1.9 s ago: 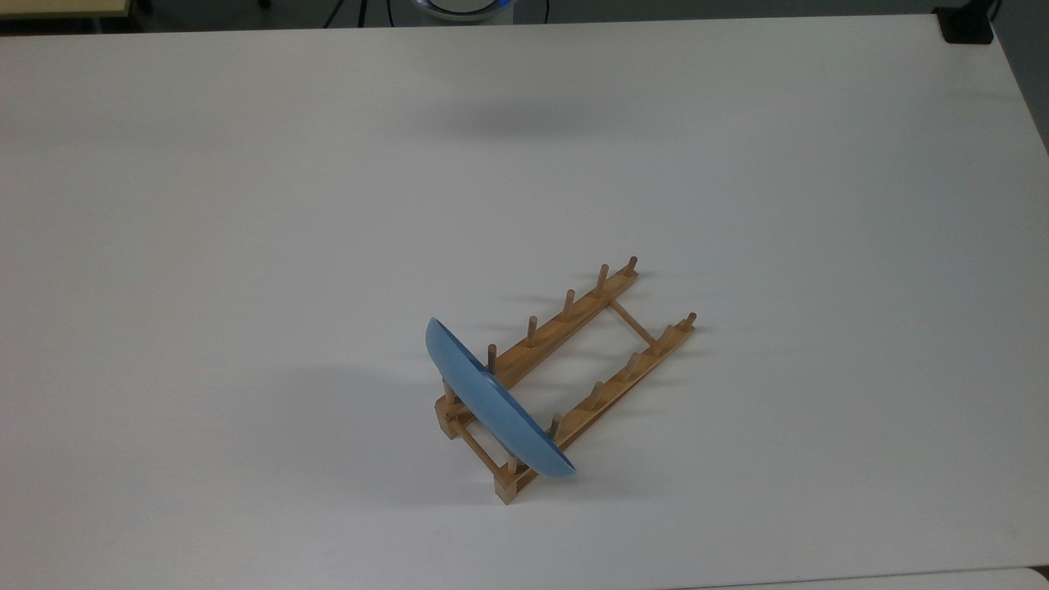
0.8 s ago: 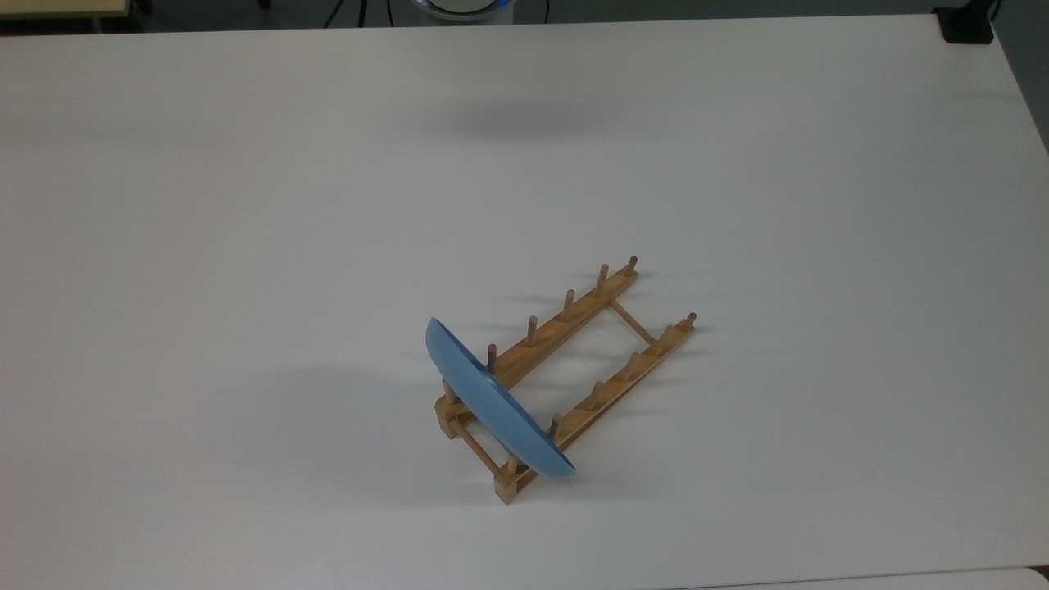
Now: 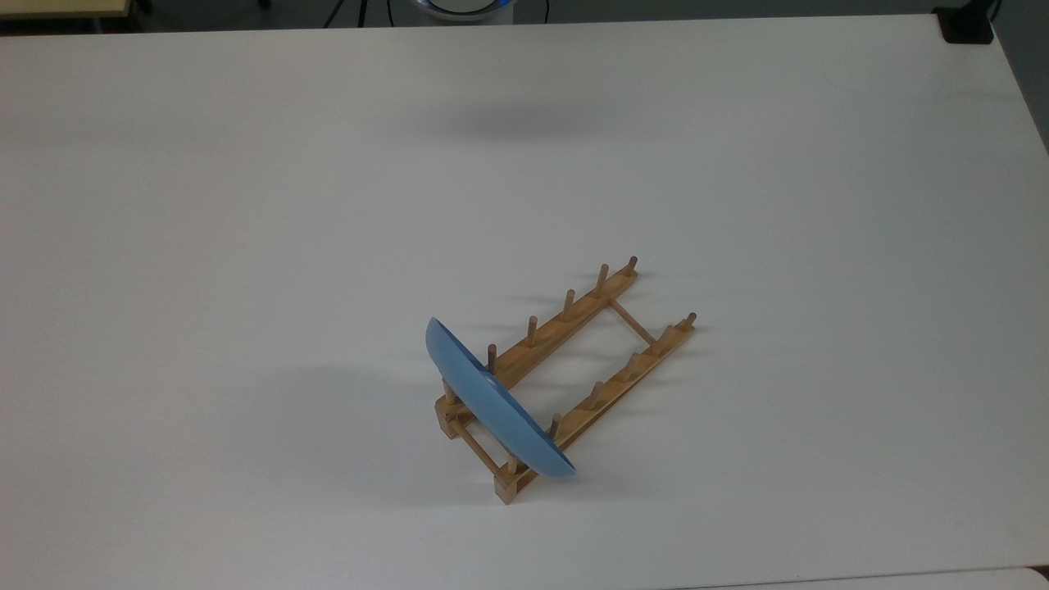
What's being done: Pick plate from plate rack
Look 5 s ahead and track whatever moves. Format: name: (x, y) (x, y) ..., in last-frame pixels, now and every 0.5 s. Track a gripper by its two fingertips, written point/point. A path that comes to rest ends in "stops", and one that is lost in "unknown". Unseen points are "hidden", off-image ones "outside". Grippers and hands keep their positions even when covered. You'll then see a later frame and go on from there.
blue plate: (500, 398) (500, 398) (500, 398) (500, 398) (500, 398) (500, 398) (503, 398) (509, 401) (513, 404) (523, 401) (505, 405)
gripper: outside (337, 19)/(432, 9) (316, 99)/(417, 93) (324, 223)/(427, 224) (391, 314)/(464, 319) (415, 331)/(433, 332) (420, 336)/(423, 336) (430, 340)/(430, 340) (404, 335)/(445, 338) (384, 325)/(467, 332) (386, 321)/(468, 328)

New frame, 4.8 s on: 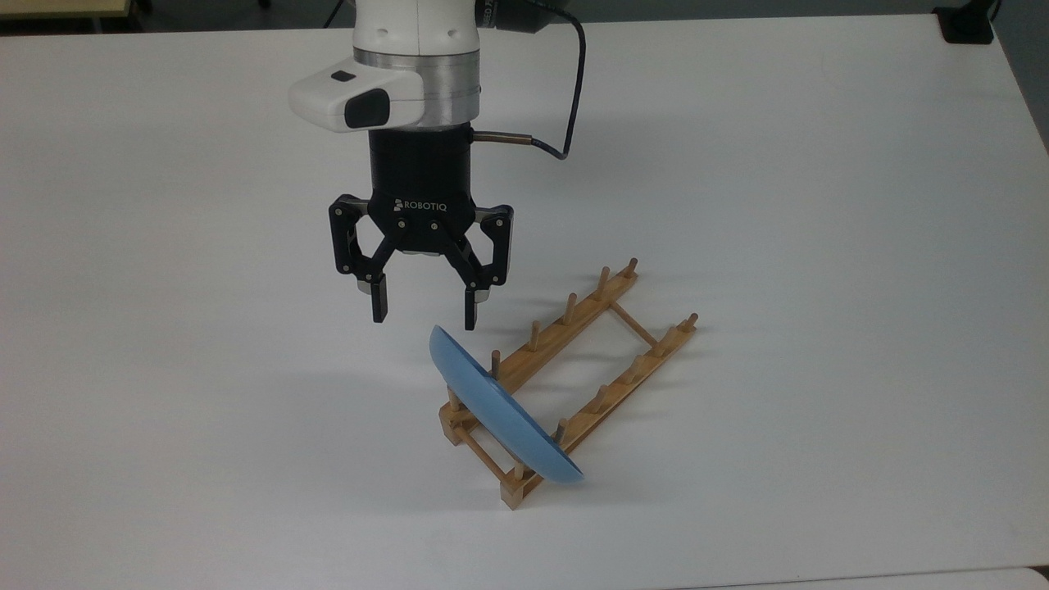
blue plate: (505, 405) (505, 405) (512, 405) (531, 400) (503, 377) (442, 262) (403, 128) (396, 146) (400, 177) (407, 182) (411, 186)
gripper: (384, 321)/(468, 328) (392, 326)/(471, 333) (433, 348)/(466, 351) (444, 350)/(452, 351) (414, 319)/(422, 320) (355, 207)/(362, 209) (317, 89)/(323, 89) (322, 132)/(327, 131) (332, 166)/(337, 165) (333, 170)/(349, 167) (281, 147)/(344, 135)

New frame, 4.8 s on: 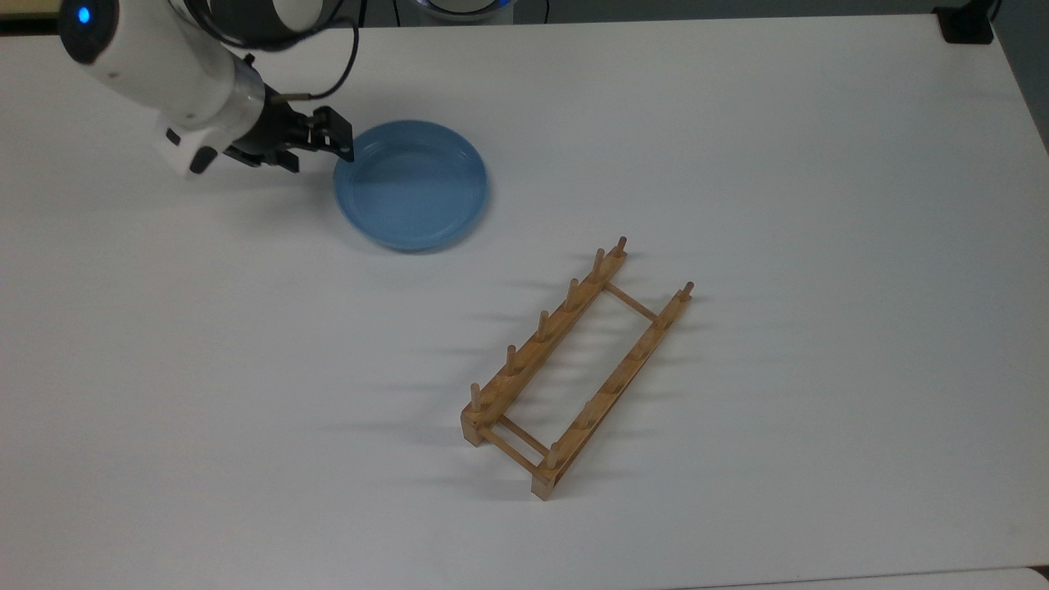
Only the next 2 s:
gripper: (301, 166)/(351, 156) (258, 41)/(335, 37) outside outside unknown

